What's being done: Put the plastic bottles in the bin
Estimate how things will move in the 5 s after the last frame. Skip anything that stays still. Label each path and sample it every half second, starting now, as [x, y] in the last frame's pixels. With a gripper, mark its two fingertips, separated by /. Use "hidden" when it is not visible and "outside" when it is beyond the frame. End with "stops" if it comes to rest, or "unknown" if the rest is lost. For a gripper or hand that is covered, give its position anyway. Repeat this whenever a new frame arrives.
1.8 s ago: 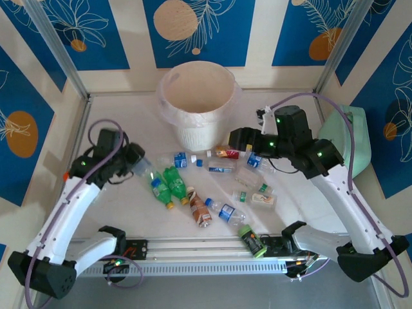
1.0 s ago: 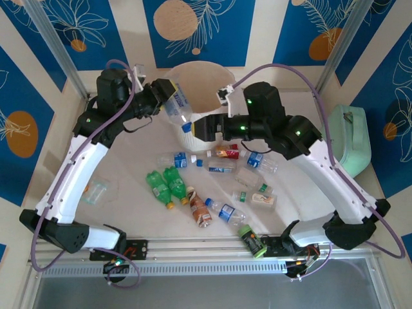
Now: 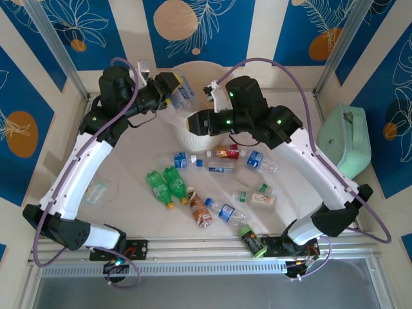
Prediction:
clear bottle with pale label and blue cap: [183, 97] [189, 87] [199, 73] [204, 84] [199, 108] [198, 108] stops
robot's left gripper: [170, 89]/[175, 81] [168, 93]/[179, 76] [146, 98]/[164, 85] [133, 131]/[154, 119] [131, 136]/[151, 123] [131, 147]/[148, 136] [135, 147]/[151, 135] [138, 148]/[153, 137] [139, 148]/[155, 137] stops
robot's right gripper: [190, 121]/[200, 119] [196, 116]/[202, 115] [210, 93]/[217, 94] [210, 90]/[219, 94] [213, 84]/[228, 89] [241, 120]/[258, 125] [261, 150]/[278, 161] [265, 152]/[274, 170] [266, 152]/[271, 172] [269, 152]/[272, 173] [267, 157]/[270, 174]

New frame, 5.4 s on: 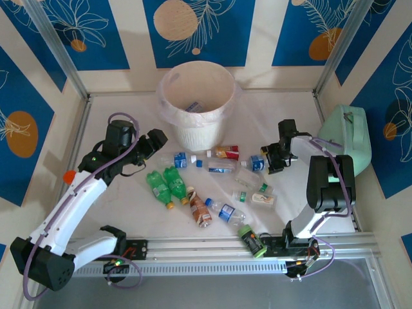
blue-label bottle with white cap: [259, 163] [258, 146] [246, 126] [233, 106] [220, 92] [209, 99] [205, 108] stops
robot's left gripper: [141, 150]/[157, 138] [146, 146]/[160, 135] [180, 130]/[190, 124] [183, 130]/[194, 125] [164, 138]/[177, 132] [150, 140]/[166, 133] [134, 158]/[150, 150] [133, 182]/[149, 173] [139, 183]/[155, 175] [141, 186]/[156, 178] [142, 186]/[156, 179]
robot's right gripper: [267, 157]/[270, 169] [265, 137]/[272, 149] [253, 113]/[261, 123] [243, 93]/[250, 103] [225, 69]/[235, 79] [217, 70]/[230, 82] [229, 100]/[243, 109] [234, 145]/[249, 151] [228, 148]/[243, 154] stops

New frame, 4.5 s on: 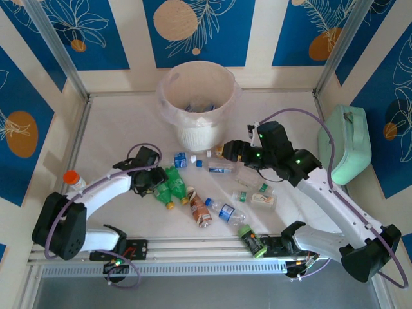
green bottle with yellow cap: [160, 189] [159, 188] [158, 187] [157, 186] [168, 146] [179, 107] [192, 82] [199, 82] [211, 98] [216, 104] [216, 104]
robot's left gripper: [141, 186]/[156, 178] [142, 186]/[156, 179] [142, 185]/[154, 178] [138, 181]/[150, 174] [139, 135]/[151, 128] [159, 106]/[169, 100] [175, 70]/[185, 63] [179, 75]/[192, 67] [176, 74]/[190, 64] [153, 97]/[167, 89] [143, 155]/[160, 148]
robot's right gripper: [227, 148]/[242, 154] [226, 148]/[241, 154] [226, 148]/[241, 154] [225, 148]/[241, 154] [221, 147]/[236, 153] [218, 148]/[233, 153] [219, 149]/[235, 153] [225, 150]/[240, 155] [227, 150]/[243, 155] [235, 151]/[252, 157] [233, 157]/[249, 163]

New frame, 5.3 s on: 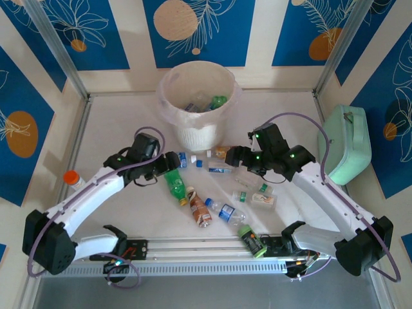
green bottle with yellow cap: [176, 185] [176, 185] [176, 185] [177, 184] [180, 180] [197, 161] [209, 149] [212, 148] [216, 146] [221, 137] [225, 125]
robot's left gripper: [151, 168]/[170, 162] [155, 176]/[172, 170] [160, 183]/[176, 177] [164, 184]/[176, 179] [170, 174]/[181, 171] [196, 143]/[204, 144] [203, 145]/[210, 148] [204, 146]/[211, 149] [203, 143]/[214, 147] [202, 145]/[213, 147] [209, 144]/[216, 145]
robot's right gripper: [230, 157]/[247, 164] [229, 159]/[246, 165] [228, 159]/[245, 165] [228, 157]/[245, 163] [225, 148]/[242, 155] [218, 127]/[233, 133] [208, 130]/[224, 136] [205, 131]/[219, 136] [209, 129]/[220, 133] [232, 107]/[240, 115] [232, 102]/[238, 112]

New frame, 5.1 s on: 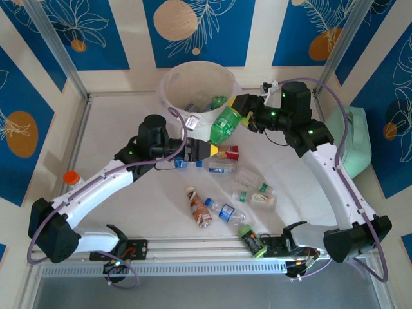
green bottle with yellow cap: [225, 125] [224, 125] [214, 110] [202, 79] [199, 91] [203, 106] stops
robot's left gripper: [210, 144]/[216, 145] [212, 143]/[215, 144] [200, 131]/[205, 132] [188, 96]/[194, 96] [183, 99]/[191, 98] [178, 95]/[195, 93] [164, 111]/[179, 107] [156, 143]/[170, 138] [149, 147]/[163, 140] [146, 146]/[160, 139] [145, 146]/[159, 138]
robot's right gripper: [232, 102]/[238, 112] [230, 102]/[235, 112] [242, 101]/[253, 116] [253, 116]/[265, 131] [259, 117]/[271, 132] [261, 126]/[273, 141] [251, 148]/[266, 160] [218, 180]/[236, 181] [213, 209]/[229, 200] stops

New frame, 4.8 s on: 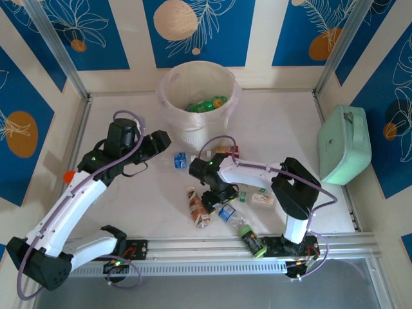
blue-label bottle with blue cap: [227, 213] [227, 213] [226, 192] [227, 155] [230, 125] [228, 117] [230, 115] [226, 110] [206, 88] [194, 77] [198, 95]
brown-label bottle: [198, 209] [194, 207] stops
robot's left gripper: [145, 146]/[160, 138] [144, 145]/[159, 138] [143, 143]/[159, 136] [167, 123]/[180, 118] [203, 127]/[216, 128] [217, 122]/[223, 123] [221, 120]/[224, 119] [219, 120]/[223, 120] [185, 90]/[196, 87] [180, 91]/[192, 86] [172, 87]/[191, 81]
robot's right gripper: [215, 208]/[231, 198] [217, 206]/[228, 199] [215, 190]/[226, 185] [233, 134]/[243, 136] [237, 104]/[243, 110] [235, 97]/[238, 104] [238, 97]/[240, 105] [241, 95]/[246, 110] [269, 111]/[277, 129] [272, 127]/[281, 145] [273, 132]/[283, 151]

